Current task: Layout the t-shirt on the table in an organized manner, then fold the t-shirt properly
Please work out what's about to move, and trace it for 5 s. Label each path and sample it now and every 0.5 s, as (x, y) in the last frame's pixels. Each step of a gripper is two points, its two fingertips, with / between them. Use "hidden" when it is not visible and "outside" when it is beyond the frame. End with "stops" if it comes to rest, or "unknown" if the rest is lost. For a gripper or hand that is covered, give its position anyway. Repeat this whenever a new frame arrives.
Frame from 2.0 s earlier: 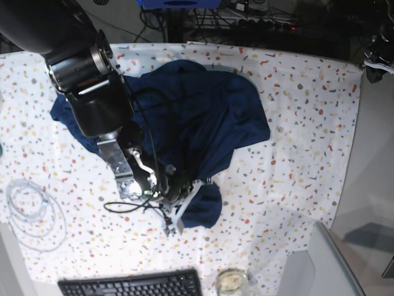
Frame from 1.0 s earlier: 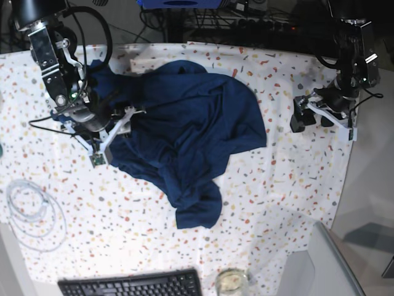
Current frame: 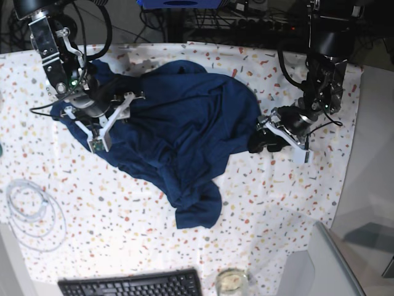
navy blue t-shirt: (171, 128) (171, 128) (172, 129) (175, 130) (177, 131) (175, 139) (176, 145) (173, 144) (171, 143) (172, 148) (172, 152)
robot's left gripper: (265, 145)/(248, 146) (250, 146)/(245, 146) (270, 135)/(269, 135) (306, 145)/(306, 145) (318, 152)/(317, 152) (309, 174)/(308, 174) (297, 171)/(297, 171) (298, 151)/(297, 151) (296, 141)/(296, 141) (293, 142)/(293, 142) (281, 132)/(281, 132)
robot's right gripper: (127, 124)/(109, 127) (92, 138)/(74, 136) (69, 99)/(40, 96) (84, 90)/(58, 88) (85, 87)/(83, 87) (59, 151)/(58, 151) (65, 137)/(40, 141) (162, 79)/(135, 97) (159, 85)/(150, 91) (103, 135)/(100, 136) (162, 223)/(160, 224)

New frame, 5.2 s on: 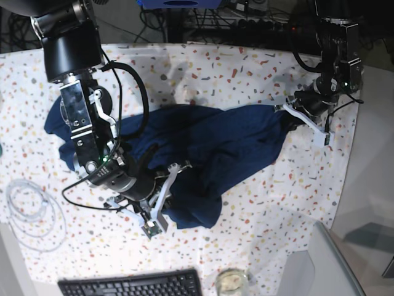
navy blue t-shirt: (172, 153) (174, 153) (173, 152) (171, 139) (169, 128) (168, 127) (167, 125) (167, 123) (167, 123) (167, 123) (164, 127)
robot's left gripper: (282, 128)/(282, 128) (285, 126)/(284, 126) (286, 127)/(285, 127) (315, 123)/(315, 123) (315, 103)/(315, 103) (314, 98)/(313, 98) (321, 100)/(321, 100) (321, 103)/(320, 103) (320, 102)/(320, 102) (320, 103)/(319, 103) (319, 136)/(319, 136)
robot's right gripper: (170, 204)/(166, 206) (93, 184)/(67, 185) (87, 161)/(87, 161) (77, 109)/(76, 110) (87, 69)/(68, 73) (74, 93)/(58, 89) (79, 63)/(78, 63) (89, 57)/(79, 58) (79, 90)/(59, 85) (94, 86)/(89, 86) (50, 106)/(49, 106)

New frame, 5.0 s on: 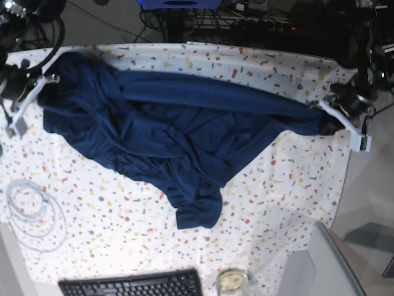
navy blue t-shirt: (164, 127) (157, 165) (158, 141) (160, 137) (162, 140) (161, 134) (161, 134) (161, 136) stops
robot's left gripper: (319, 136)/(319, 136) (281, 220)/(280, 220) (291, 174)/(290, 174) (280, 146)/(279, 146) (289, 122)/(289, 122) (286, 114)/(286, 114) (278, 115)/(277, 114) stops
robot's right gripper: (50, 106)/(49, 106) (34, 183)/(33, 182) (49, 134)/(48, 133) (52, 125)/(51, 124) (55, 101)/(54, 100) (46, 110)/(34, 95) (110, 123)/(84, 126) (106, 128)/(91, 129) (101, 158)/(100, 158) (89, 170)/(78, 169) (79, 112)/(52, 104)

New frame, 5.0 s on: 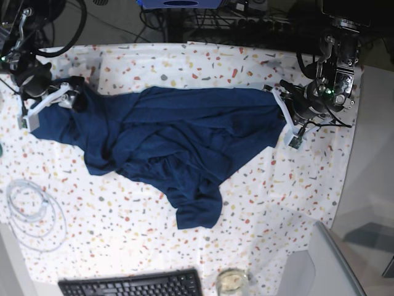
navy blue t-shirt: (161, 139) (161, 138) (161, 139) (160, 140) (153, 153) (135, 193) (132, 270) (126, 229) (145, 175) (148, 166) (149, 162)
robot's left gripper: (279, 116)/(279, 116) (280, 113)/(279, 113) (280, 114)/(279, 114) (280, 122)/(280, 122) (271, 195)/(271, 195) (253, 276)/(253, 276) outside (262, 235)/(262, 235) (294, 139)/(294, 138) (300, 121)/(299, 121) (299, 115)/(298, 114)
robot's right gripper: (79, 112)/(52, 104) (67, 97)/(44, 85) (79, 100)/(59, 92) (56, 101)/(54, 101) (14, 164)/(13, 164) (16, 242)/(15, 241) outside (12, 191)/(11, 191) (57, 112)/(55, 112) (57, 100)/(56, 100) (29, 129)/(11, 120)

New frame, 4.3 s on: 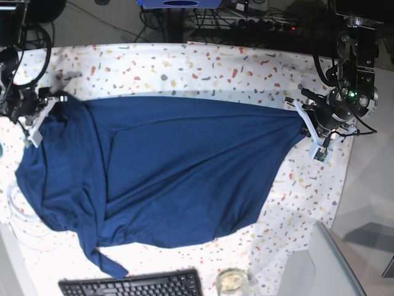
navy blue t-shirt: (148, 168) (149, 164) (149, 160) (149, 158) (148, 157) (148, 156) (150, 154) (151, 152) (155, 149) stops
robot's left gripper: (302, 131)/(302, 131) (299, 113)/(298, 113) (299, 111)/(298, 111) (298, 106)/(298, 106) (296, 103)/(296, 103) (296, 103)/(296, 103) (295, 91)/(295, 91) (295, 90)/(295, 90) (312, 96)/(312, 96) (305, 93)/(305, 92) (304, 93)/(304, 92)
robot's right gripper: (57, 108)/(56, 108) (32, 117)/(11, 108) (35, 121)/(33, 120) (27, 111)/(26, 110) (19, 120)/(18, 119) (27, 113)/(26, 112) (17, 104)/(16, 103) (30, 124)/(29, 123) (31, 108)/(30, 107) (12, 105)/(11, 103) (37, 106)/(21, 89)

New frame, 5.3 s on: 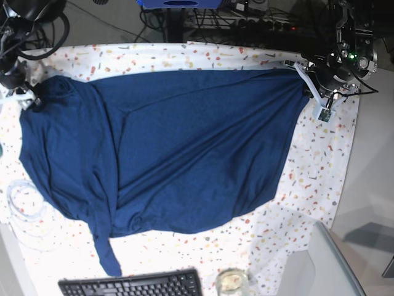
robot's left gripper: (304, 93)/(304, 92) (304, 93)/(304, 92) (304, 93)/(304, 93) (300, 100)/(299, 100) (294, 80)/(294, 80) (318, 76)/(301, 73) (323, 115)/(310, 116) (265, 129)/(265, 129) (319, 74)/(319, 74) (322, 63)/(298, 61) (318, 72)/(297, 72)
robot's right gripper: (38, 110)/(26, 97) (35, 103)/(34, 102) (35, 102)/(35, 102) (22, 112)/(21, 112) (23, 107)/(23, 107) (24, 104)/(23, 103) (24, 104)/(24, 103) (31, 107)/(31, 107) (30, 104)/(30, 103) (36, 107)/(35, 106) (35, 107)/(35, 106)

